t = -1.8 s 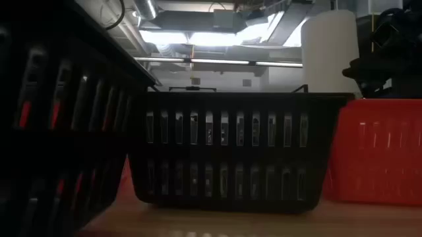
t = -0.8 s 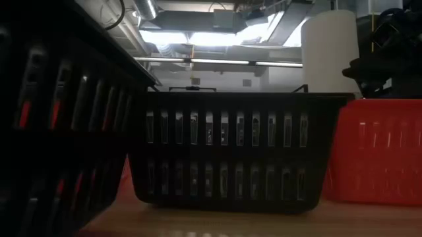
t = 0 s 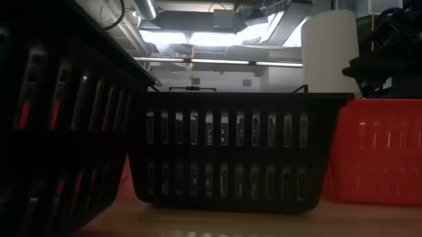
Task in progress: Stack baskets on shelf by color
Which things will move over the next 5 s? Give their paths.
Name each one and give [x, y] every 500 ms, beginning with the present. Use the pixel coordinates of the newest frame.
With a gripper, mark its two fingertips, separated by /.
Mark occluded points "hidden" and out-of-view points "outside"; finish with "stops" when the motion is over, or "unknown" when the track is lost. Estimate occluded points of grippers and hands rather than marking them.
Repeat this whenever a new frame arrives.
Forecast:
right gripper: [342, 71]/[349, 62] [338, 63]/[344, 50] [333, 55]/[338, 44] outside outside [342, 83]/[349, 78] [335, 114]/[343, 110] [340, 126]/[346, 122] [339, 130]/[342, 129] [320, 115]/[322, 113] [307, 29]/[310, 28]

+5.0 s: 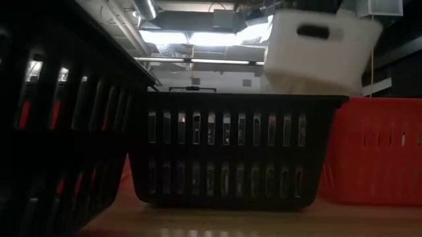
small white plastic basket: [320, 54] [271, 46] [253, 60] [261, 76] [262, 83] stops
right gripper: [307, 29]/[310, 28] [268, 28]/[270, 27] [250, 46]/[253, 46] [253, 60]/[256, 59] [249, 64]/[255, 63] [248, 68]/[253, 66] [256, 75]/[259, 72] [265, 78]/[268, 76] [269, 73]/[272, 71] [271, 64]/[274, 63] [272, 61]/[274, 59]

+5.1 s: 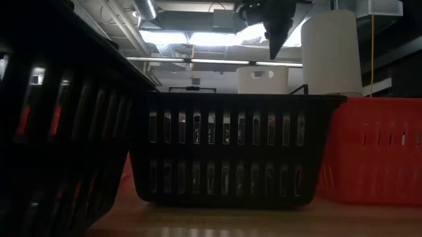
right gripper: [272, 61]/[274, 59] [271, 60]/[274, 59] [271, 60]/[274, 59] [282, 74]/[285, 72] [284, 75]/[286, 74] [284, 65]/[287, 64] [305, 28]/[313, 22] outside outside outside outside

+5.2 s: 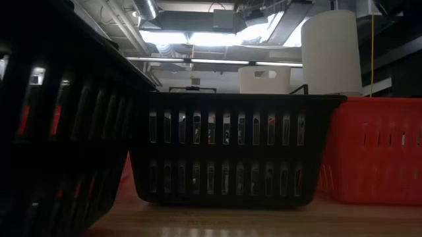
small white plastic basket: [265, 85] [265, 85] [265, 85] [265, 85] [265, 85] [265, 85] [267, 85] [270, 85] [272, 84] stops
small white plastic basket: hidden hidden [381, 41] hidden [268, 27] [265, 55] [270, 64] [273, 63] [276, 63] [277, 54] [276, 55]
right gripper: outside [405, 99]/[409, 97] [353, 8]/[357, 7] outside [254, 19]/[256, 18] [255, 48]/[257, 47] [259, 58]/[261, 57] [262, 57]/[264, 56] [264, 56]/[267, 55] [266, 47]/[269, 46] [265, 49]/[268, 47]

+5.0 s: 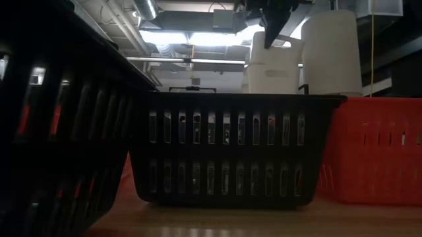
small white plastic basket: [276, 55] [277, 55] [278, 65] [277, 71] [275, 75] stops
right gripper: [265, 49]/[268, 47] [265, 49]/[268, 48] [268, 59]/[270, 58] [267, 58]/[271, 55] [267, 57]/[271, 54] outside outside outside outside outside outside

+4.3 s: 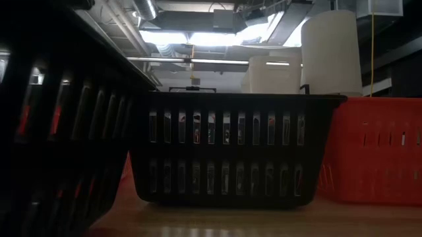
small white plastic basket: hidden hidden hidden hidden [150, 43] [220, 7] [242, 26] [235, 21] [255, 29] [262, 32] [264, 36]
left gripper: outside outside outside outside [111, 5]/[116, 5] outside [236, 24]/[235, 22] [224, 13]/[223, 11] [245, 23]/[243, 24] [253, 26]/[251, 27] [255, 26]/[254, 25]

